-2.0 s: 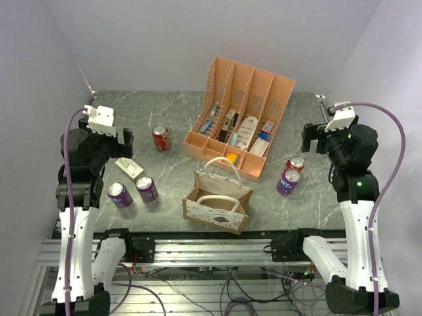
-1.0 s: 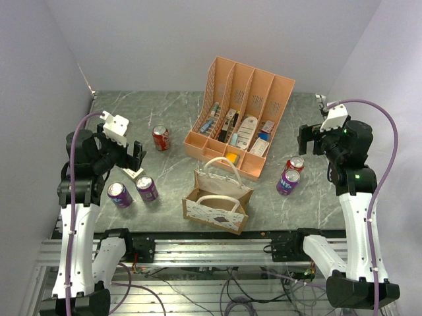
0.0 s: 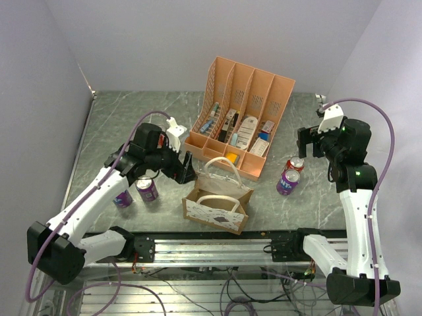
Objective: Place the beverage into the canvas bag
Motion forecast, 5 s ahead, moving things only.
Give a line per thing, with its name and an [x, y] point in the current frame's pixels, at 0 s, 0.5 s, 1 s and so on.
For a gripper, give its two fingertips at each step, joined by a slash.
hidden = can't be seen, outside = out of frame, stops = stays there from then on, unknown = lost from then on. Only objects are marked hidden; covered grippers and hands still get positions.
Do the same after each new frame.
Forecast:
canvas bag with white handles: [217, 201] [216, 200] [215, 198] [214, 195] [208, 180] stops
purple soda can: [288, 182] [288, 182] [288, 182] [288, 182] [288, 182] [288, 182] [288, 182] [283, 183] [281, 183] [281, 182] [277, 162]
robot's left gripper: [183, 166]/[197, 177] [189, 178]/[202, 183] [197, 177]/[201, 178] [195, 168]/[195, 168] [185, 161]/[185, 161] [182, 160]/[191, 158] [181, 155]/[193, 158] [179, 151]/[192, 155] [177, 151]/[189, 156] [176, 151]/[188, 156] [177, 159]/[189, 166]
robot's right gripper: [298, 141]/[326, 134] [296, 145]/[323, 137] [293, 149]/[319, 141] [290, 150]/[315, 141] [286, 164]/[308, 153] [285, 183]/[302, 170] [283, 189]/[298, 174] [275, 186]/[287, 172] [277, 188]/[288, 174] [278, 185]/[287, 174] [276, 162]/[286, 150]

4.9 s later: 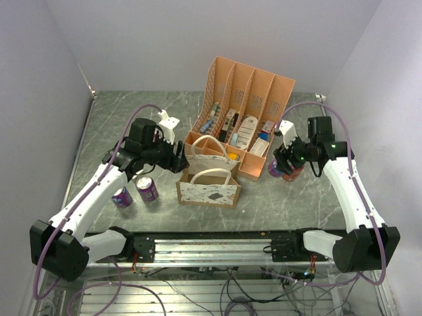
purple soda can: [280, 165] [256, 137] [212, 152] [205, 162] [202, 166] [199, 169] [195, 171] [194, 172] [193, 172] stops
robot's left gripper: [176, 157]/[189, 165] [182, 168]/[190, 174] [185, 175]/[186, 176] [182, 172]/[189, 178] [173, 166]/[185, 178] [168, 155]/[181, 159] [177, 158]/[187, 159] [182, 158]/[190, 159] [182, 158]/[191, 158] [180, 159]/[190, 160] [177, 158]/[188, 160]
robot's right gripper: [277, 167]/[287, 156] [253, 142]/[261, 126] [216, 158]/[218, 140] [206, 167]/[207, 150] [204, 173]/[206, 157] [199, 177]/[201, 160] [195, 177]/[197, 160] [192, 177]/[194, 161] [190, 177]/[194, 162] stops

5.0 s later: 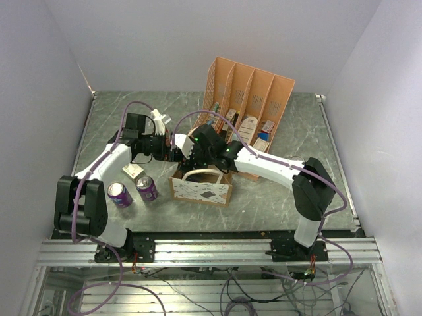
purple soda can: [147, 189] [147, 189] [147, 189] [147, 189] [147, 189] [147, 189] [148, 189] [151, 175] [178, 153] [189, 156] [203, 159]
robot's left gripper: [177, 158]/[188, 160] [176, 156]/[188, 159] [170, 148]/[183, 156] [148, 143]/[165, 157] [136, 171]/[146, 192] [139, 178]/[147, 198] [142, 179]/[148, 195] [146, 151]/[153, 168] [177, 142]/[181, 160] [195, 148]/[197, 165] [203, 149]/[203, 166]
robot's right gripper: [186, 176]/[192, 158] [186, 174]/[192, 155] [188, 169]/[193, 150] [193, 163]/[199, 141] [217, 153]/[223, 131] [229, 151]/[237, 130] [228, 161]/[232, 140] [215, 180]/[213, 166] [211, 193]/[210, 191] [212, 205]/[211, 203] [214, 210]/[213, 208]

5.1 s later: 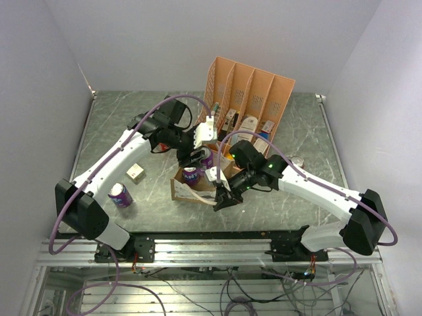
purple soda can: [204, 160] [207, 164] [209, 167] [207, 172] stops
robot's left gripper: [203, 150]/[203, 166] [206, 152]/[205, 169] [207, 155]/[205, 171] [206, 161]/[204, 177] [204, 163]/[203, 179] [205, 163]/[204, 179] [204, 162]/[204, 179] [204, 158]/[203, 177] [202, 154]/[202, 175] [192, 142]/[195, 164] [162, 122]/[174, 141]
robot's right gripper: [214, 210]/[213, 208] [217, 207]/[216, 206] [219, 205]/[219, 203] [221, 203]/[221, 201] [221, 202]/[221, 200] [222, 201]/[221, 199] [222, 200]/[222, 199] [221, 201]/[221, 199] [220, 196]/[219, 193] [220, 194]/[218, 187] [224, 193]/[221, 183]

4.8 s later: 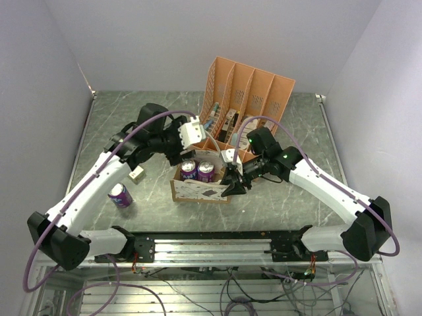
purple soda can: [120, 195] [120, 195] [120, 195] [120, 195] [120, 195] [120, 194] [122, 191] [143, 169] [166, 144] [189, 161] [196, 174]
robot's left gripper: [185, 134]/[191, 155] [150, 118]/[166, 134] [134, 135]/[151, 150] [113, 170]/[130, 184] [109, 184]/[125, 197] [111, 189]/[125, 199] [113, 187]/[127, 197] [115, 170]/[129, 180] [150, 136]/[160, 151] [184, 143]/[188, 160] [192, 157]/[192, 174]
robot's right gripper: [221, 195]/[219, 188] [226, 190]/[223, 179] [231, 179]/[228, 163] [231, 177]/[230, 160] [231, 178]/[230, 160] [232, 178]/[231, 160] [232, 180]/[231, 161] [227, 187]/[223, 171] [212, 197]/[211, 195] [213, 209]/[212, 207] [213, 209]/[212, 207]

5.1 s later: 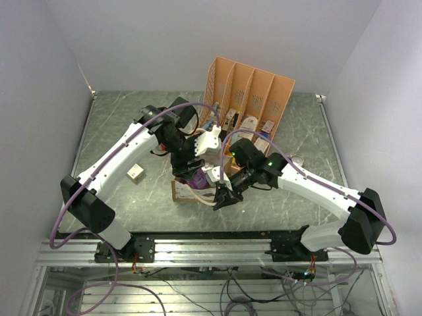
robot's left gripper: [192, 163]/[192, 180] [194, 169]/[193, 185] [195, 170]/[193, 187] [195, 170]/[195, 187] [193, 173]/[195, 189] [195, 175]/[196, 191] stops
robot's right gripper: [213, 209]/[212, 207] [219, 205]/[217, 200] [230, 194]/[227, 184] [234, 190]/[232, 180] stops

